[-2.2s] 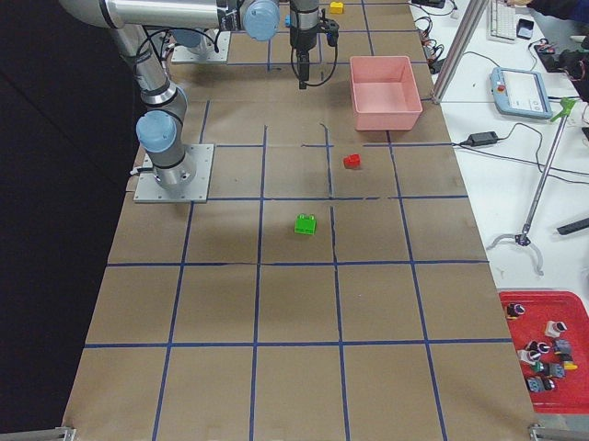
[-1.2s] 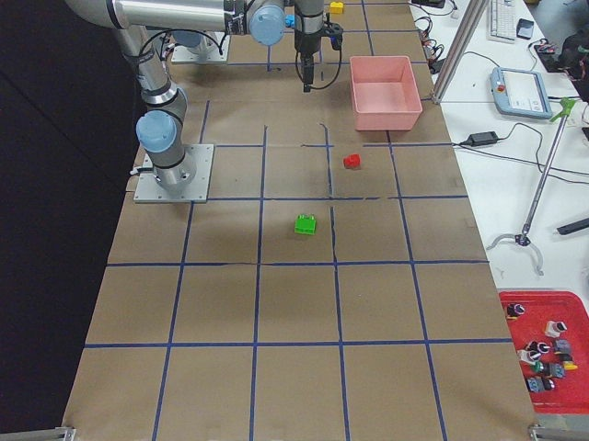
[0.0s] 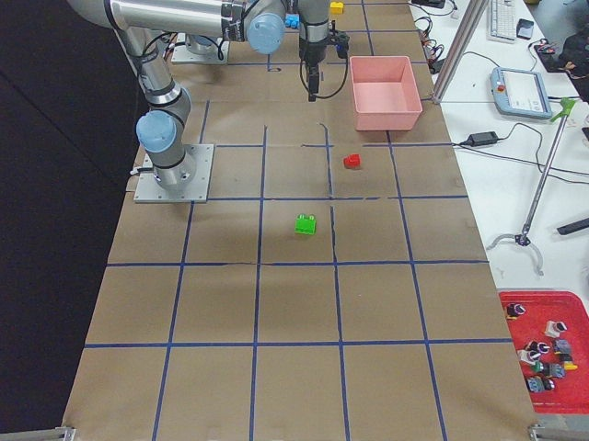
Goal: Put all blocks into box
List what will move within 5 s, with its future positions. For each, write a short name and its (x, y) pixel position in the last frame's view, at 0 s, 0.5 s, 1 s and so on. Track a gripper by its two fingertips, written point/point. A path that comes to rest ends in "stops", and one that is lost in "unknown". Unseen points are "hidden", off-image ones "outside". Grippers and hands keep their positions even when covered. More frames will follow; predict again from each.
green block: (306, 224) (306, 224) (306, 224) (306, 224) (306, 224) (306, 224) (306, 224) (306, 224) (305, 223) (317, 206) (349, 165)
robot's left gripper: outside outside outside/(305, 7) (307, 15)/(302, 24) (306, 22)/(301, 30) (305, 23)/(299, 31) (303, 24)/(298, 32) (302, 25)/(298, 32) (301, 26)/(298, 32) (306, 19)/(302, 25) outside/(325, 3)
robot's right gripper: (311, 84)/(312, 102) (324, 103)/(318, 124) (324, 143)/(313, 165) (321, 183)/(321, 206) (310, 206)/(309, 228) (306, 213)/(304, 235) (308, 211)/(306, 234) (308, 213)/(307, 236) (306, 216)/(305, 234) (307, 214)/(306, 229) (341, 191)/(343, 206)

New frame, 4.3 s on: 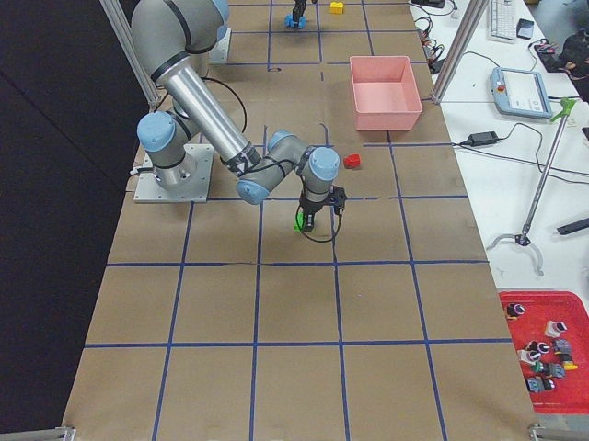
green block: (305, 221) (337, 181) (369, 140) (391, 101) (395, 92) (392, 107) stops
blue block: (295, 21) hidden hidden hidden hidden (365, 24) (369, 46) (373, 71) (378, 78) (382, 85) (382, 85)
robot's left gripper: (303, 24)/(299, 30) (317, 5)/(314, 11) outside outside/(367, 2) (371, 9)/(374, 16) (372, 22)/(375, 29) (375, 50)/(380, 57) (379, 67)/(383, 74) (385, 61)/(392, 71) (390, 28)/(398, 38) outside/(382, 4)
robot's right gripper: (305, 216)/(304, 231) (322, 207)/(322, 222) (371, 145)/(378, 159) (391, 89)/(397, 103) (396, 73)/(400, 87) (393, 68)/(400, 89) (396, 80)/(403, 101) (385, 117)/(392, 136) (371, 140)/(376, 157) (364, 145)/(369, 162) (356, 149)/(360, 166)

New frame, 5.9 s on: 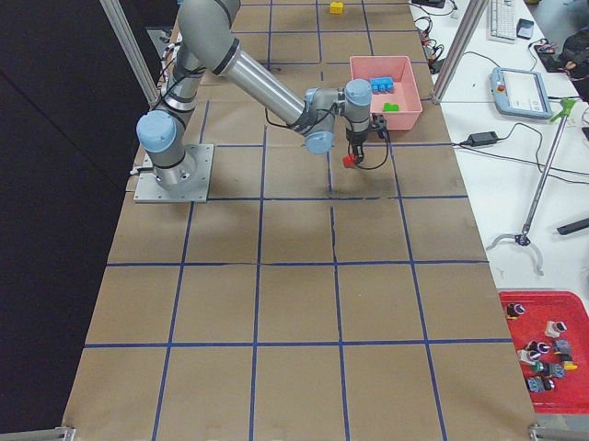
red block: (351, 161) (359, 151) (367, 141) (375, 131) (398, 97) (406, 85) (401, 98) stops
robot's left gripper: outside outside/(344, 2) (339, 5)/(339, 12) (337, 5)/(335, 12) (337, 6)/(336, 14) (338, 7)/(337, 14) (339, 8)/(338, 14) outside/(348, 1) outside (383, 2)/(387, 7) (383, 41)/(389, 48)
robot's right gripper: (355, 154)/(358, 165) (356, 154)/(357, 162) (354, 153)/(356, 160) (377, 132)/(378, 140) (413, 85)/(415, 94) (419, 71)/(419, 79) (416, 68)/(416, 81) (414, 62)/(414, 85) (396, 62)/(397, 84) (355, 53)/(357, 73) (302, 58)/(302, 76)

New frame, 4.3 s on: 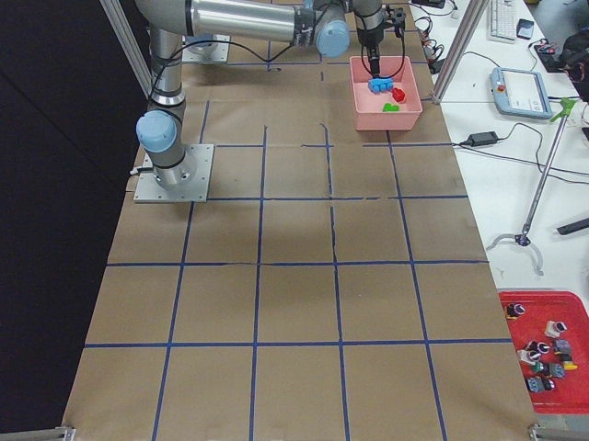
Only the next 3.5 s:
robot's left gripper: outside (383, 24)/(388, 30) (383, 63)/(389, 72) (384, 62)/(391, 74) (377, 31)/(383, 43) outside/(347, 6) outside outside
robot's right gripper: (374, 58)/(376, 79) (316, 54)/(316, 73) (296, 60)/(295, 78) (295, 63)/(294, 80) (294, 69)/(293, 86) stops

